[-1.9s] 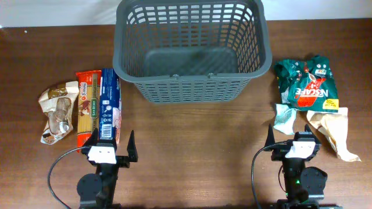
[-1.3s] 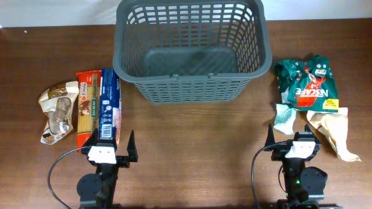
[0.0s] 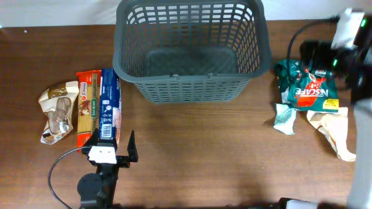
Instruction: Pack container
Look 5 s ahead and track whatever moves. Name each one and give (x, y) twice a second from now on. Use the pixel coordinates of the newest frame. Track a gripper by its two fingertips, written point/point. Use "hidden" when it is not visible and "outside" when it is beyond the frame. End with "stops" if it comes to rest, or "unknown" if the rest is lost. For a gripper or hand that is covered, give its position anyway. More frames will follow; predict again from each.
green Nescafe bag: (307, 84) (307, 84) (306, 85) (306, 80) (295, 40) (233, 29) (209, 49) (208, 59) stops
robot's right gripper: (302, 46)/(340, 47) (290, 60)/(319, 63) (286, 78)/(305, 78) (303, 70)/(304, 70) outside outside (202, 36)/(203, 36) (199, 58)/(213, 49) outside (337, 85)/(366, 85) (319, 121)/(344, 121)

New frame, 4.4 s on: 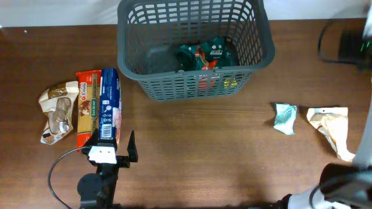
plain beige pouch: (334, 131) (334, 131) (333, 131) (331, 129) (353, 56) (251, 17) (197, 36) (175, 57) (171, 63) (168, 67) (168, 67)
robot's right gripper: (343, 61)/outside (320, 115)/(347, 114) (315, 133)/(334, 133) (327, 134)/(327, 134) outside outside (184, 43)/(184, 43) (183, 51)/(190, 40) (287, 3)/outside (294, 78)/(312, 79) (273, 113)/(289, 116)

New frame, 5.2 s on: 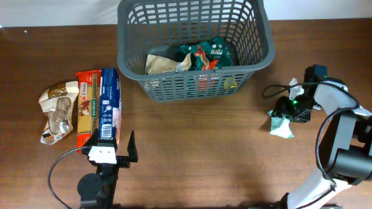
small mint packet: (281, 123) (285, 110) (296, 19) (197, 22) (176, 45) (162, 49) (163, 55) stops
robot's left gripper: (101, 130)/(132, 131) (101, 130)/(132, 131) (101, 130)/(132, 131) (101, 130)/(132, 131) (101, 130)/(132, 131) (101, 130)/(132, 131) (100, 129)/(131, 130) (97, 135)/(128, 132) (79, 88)/(112, 85) (83, 103)/(111, 97) (101, 116)/(122, 112)
robot's right gripper: (274, 116)/(285, 119) (284, 96)/(285, 96) outside (191, 13)/(192, 12) (180, 41)/(187, 33) outside (312, 21)/(335, 22) (293, 55)/(320, 60) stops

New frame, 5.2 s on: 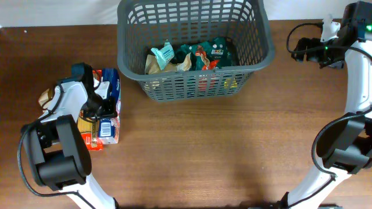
blue tissue pack: (110, 106) (92, 57) (126, 5) (189, 30) (193, 45) stops
orange spaghetti pack: (90, 111) (90, 111) (90, 111) (90, 111) (90, 111) (90, 111) (90, 111) (90, 111) (89, 108) (128, 71) (178, 26)
robot's left gripper: (111, 116)/(114, 115) (91, 61)/(95, 61) outside (187, 31)/(188, 35) (170, 26)/(184, 52) (57, 40)/(95, 49) (72, 91)/(96, 86) (79, 113)/(102, 109) (90, 111)/(90, 111) (78, 63)/(79, 63) outside

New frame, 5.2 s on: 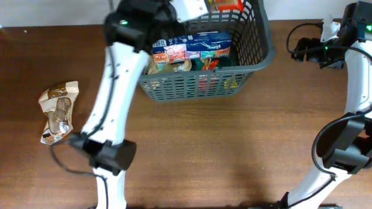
blue tissue pack: (191, 47) (188, 45) (185, 43) stops
orange spaghetti pack: (198, 8) (197, 35) (197, 57) stops
brown and cream printed pouch: (59, 112) (59, 112) (59, 112) (59, 112) (58, 106) (56, 74) (54, 42) hidden (191, 15) (201, 42) (200, 41)
robot's left gripper: (184, 9)/(185, 11) (183, 23)/(193, 47) (80, 1)/(116, 25) (23, 99)/(48, 91) (57, 120)/(78, 114) (57, 120)/(73, 116) (63, 108)/(63, 108) outside (176, 15)/(176, 16) (173, 21)/(184, 42) outside/(132, 4)

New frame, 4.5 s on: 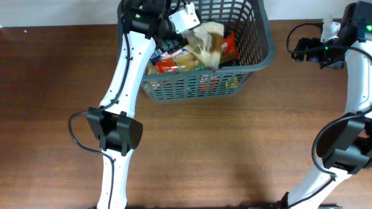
robot's left gripper: (173, 21)/(184, 42) outside/(132, 4) (7, 38)/(52, 36) (7, 45)/(50, 42) (8, 45)/(50, 42) (8, 46)/(50, 42) (8, 46)/(50, 42) (8, 46)/(50, 42) (8, 46)/(50, 42) (29, 65)/(74, 65) (58, 110)/(102, 111)
robot's right gripper: (293, 55)/(320, 60) (293, 55)/(320, 60) (293, 55)/(320, 60) (289, 53)/(316, 56) (262, 74)/(297, 64) (302, 98)/(351, 94) (284, 120)/(321, 120) (278, 123)/(312, 123) (275, 126)/(308, 125) stops

